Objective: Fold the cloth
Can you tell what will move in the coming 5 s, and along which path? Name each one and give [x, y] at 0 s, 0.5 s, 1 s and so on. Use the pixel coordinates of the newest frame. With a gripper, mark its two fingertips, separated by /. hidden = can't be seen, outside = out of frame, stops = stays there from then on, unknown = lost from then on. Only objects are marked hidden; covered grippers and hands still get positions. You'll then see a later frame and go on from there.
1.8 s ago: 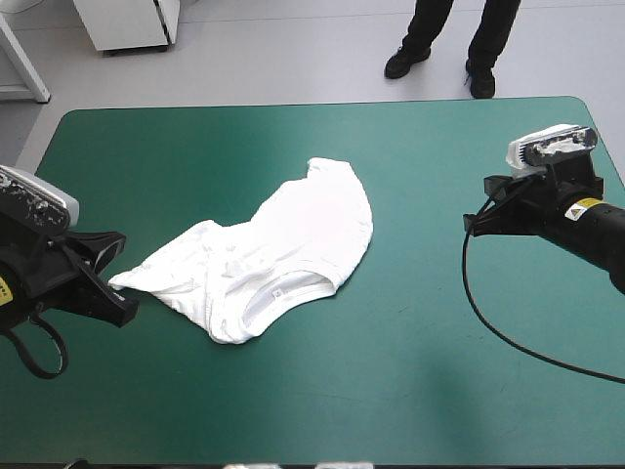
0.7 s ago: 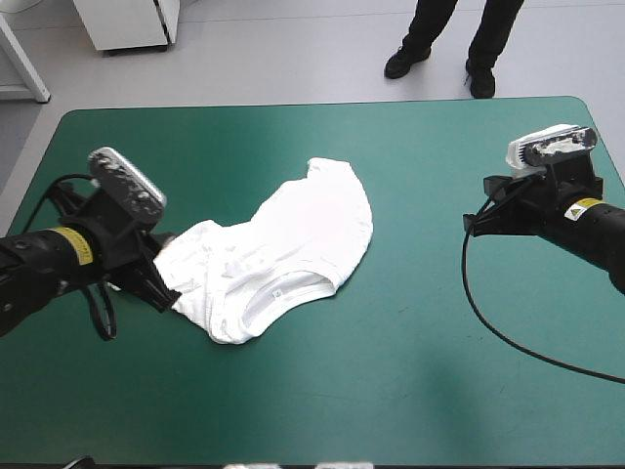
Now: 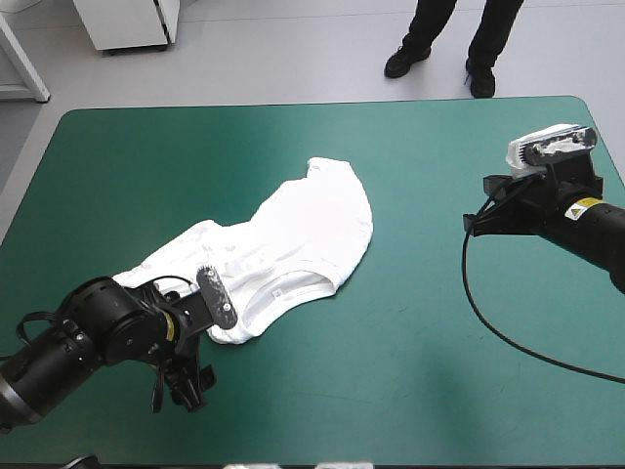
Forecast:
white T-shirt: [270, 252] [270, 252] [270, 252] [270, 251] [270, 251] [270, 251] [270, 251] [287, 241] [304, 224] [269, 174] [294, 165]
left gripper: [210, 371]/[180, 402] [234, 358]/[202, 381] [244, 344]/[219, 357] [232, 332]/[225, 337] [230, 331]/[227, 334] [230, 331]/[227, 334] [230, 330]/[227, 333] [234, 288]/[230, 291] [223, 227]/[220, 232] [138, 121]/[136, 129] [34, 96]/[32, 105]
right gripper: [484, 181]/[485, 229] [480, 163]/[480, 207] [474, 155]/[473, 193] [455, 150]/[458, 183] [419, 142]/[427, 170] [382, 169]/[388, 186] [345, 196]/[348, 202] [376, 174]/[379, 179] [411, 139]/[414, 144] [476, 62]/[479, 70] [602, 4]/[609, 7]

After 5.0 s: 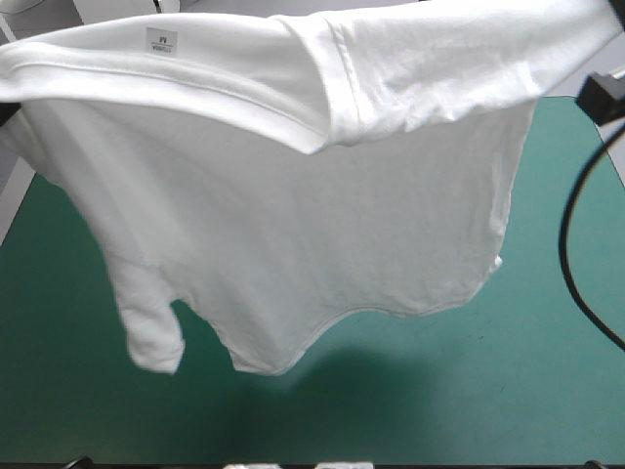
white T-shirt: [296, 164] [320, 250] [318, 270] [321, 260] [321, 270] [322, 275] stops
left gripper: [27, 95]/[25, 104] [82, 86]/[80, 96] [209, 96]/[207, 102] [235, 104]/[233, 109] [246, 133]/[244, 138] [244, 133]/[238, 148] [239, 126]/[228, 153] [200, 219]/[186, 258] [198, 352]/[179, 384] [216, 363]/[197, 394] [207, 369]/[196, 386]
right gripper: [610, 0]/[617, 3] [566, 46]/[562, 58] [465, 95]/[466, 103] [437, 120]/[439, 126] [431, 144]/[433, 150] [435, 142]/[440, 158] [442, 135]/[451, 162] [437, 175]/[452, 210] [433, 212]/[452, 247] [446, 232]/[465, 267] [438, 278]/[459, 311]

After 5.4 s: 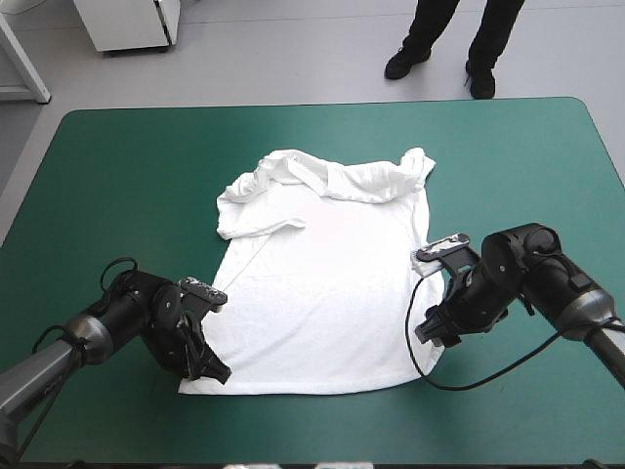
white T-shirt: [322, 278] [322, 278] [322, 277] [321, 260] [319, 243] [316, 222] [306, 188] [316, 125] [333, 45] [337, 61] [336, 127]
left gripper: [198, 374]/[193, 379] [198, 374]/[193, 379] [198, 373]/[193, 378] [199, 327]/[194, 332] [199, 280]/[196, 286] [175, 202]/[172, 207] [83, 33]/[80, 34] [125, 0]/[123, 0] [200, 0]/[198, 0] [223, 10]/[221, 15] [224, 125]/[222, 131]
right gripper: [430, 313]/[452, 345] [423, 330]/[440, 352] [433, 349]/[438, 354] [438, 301]/[443, 307] [444, 253]/[448, 260] [464, 179]/[467, 186] [523, 30]/[527, 38] [505, 0]/[508, 0] [468, 0]/[470, 0] [456, 22]/[458, 27] [448, 117]/[450, 123]

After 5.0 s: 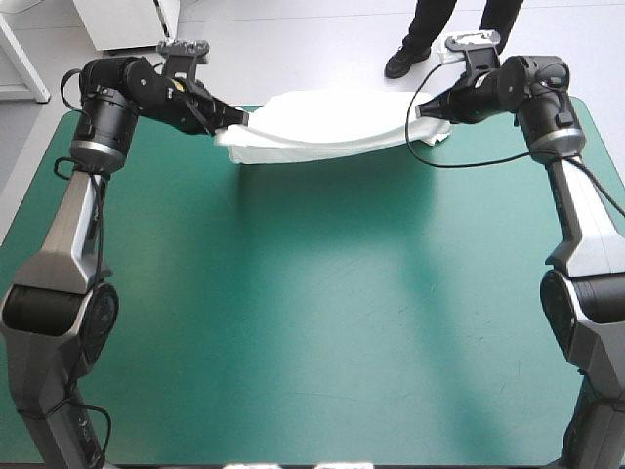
white T-shirt: [336, 127] [337, 169] [336, 215] [338, 246] [341, 267] [342, 274] stops
left gripper: [224, 124]/[222, 130] [225, 215]/[222, 221] [214, 297]/[211, 302] [205, 349]/[201, 355] [201, 383]/[196, 389] [206, 335]/[192, 364] [220, 281]/[207, 314] [241, 224]/[234, 248] [240, 239]/[237, 245] stops
right gripper: [448, 116]/[450, 122] [440, 211]/[443, 217] [445, 293]/[448, 300] [457, 347]/[461, 354] [472, 386]/[475, 391] [458, 322]/[471, 348] [449, 255]/[463, 287] [442, 186]/[451, 215] [435, 196]/[444, 224] [436, 209]/[442, 228] [437, 221]/[441, 233]

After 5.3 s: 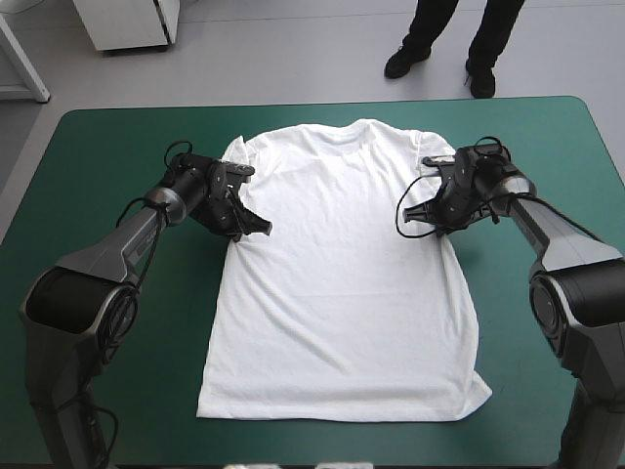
white T-shirt: [342, 276] [336, 259] [327, 228] [333, 139] [330, 113] [341, 163] [340, 222] [341, 258] stops
left gripper: [239, 235]/[236, 240] [212, 196]/[210, 201] [198, 132]/[196, 138] [196, 44]/[194, 51] [211, 22]/[209, 28] [225, 129]/[223, 135] [219, 247]/[216, 252] [222, 318]/[218, 325] [224, 311]/[217, 341] [219, 280]/[210, 311] [214, 249]/[203, 280]
right gripper: [437, 230]/[440, 235] [447, 176]/[450, 181] [463, 148]/[466, 154] [458, 29]/[460, 36] [455, 21]/[457, 27] [445, 122]/[448, 127] [452, 241]/[455, 247] [453, 302]/[457, 309] [446, 283]/[451, 311] [454, 264]/[459, 291] [463, 244]/[468, 270]

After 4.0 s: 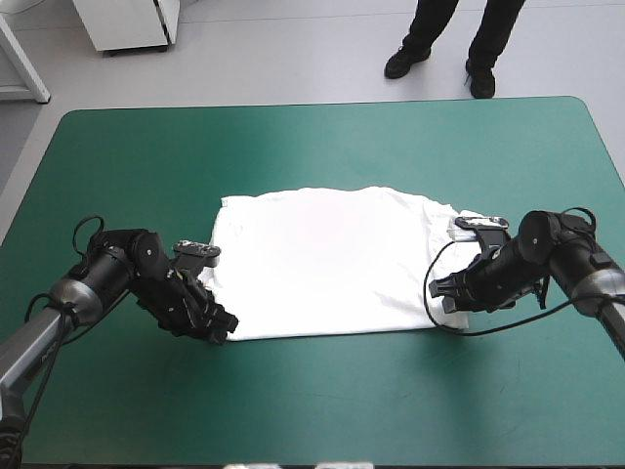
left gripper: [225, 313]/[218, 343] [219, 282]/[211, 312] [214, 251]/[204, 282] [211, 232]/[199, 263] [211, 232]/[199, 264] [210, 232]/[198, 265] [209, 233]/[197, 265] [209, 234]/[196, 267] [205, 238]/[191, 272] [197, 239]/[183, 276] [201, 303]/[183, 340]
right gripper: [445, 284]/[450, 312] [454, 265]/[459, 292] [462, 245]/[467, 271] [468, 238]/[474, 261] [478, 252]/[481, 261] [447, 242]/[450, 248] [421, 245]/[424, 251] [402, 244]/[406, 252] [398, 194]/[405, 220] [435, 177]/[449, 210] [479, 266]/[495, 306]

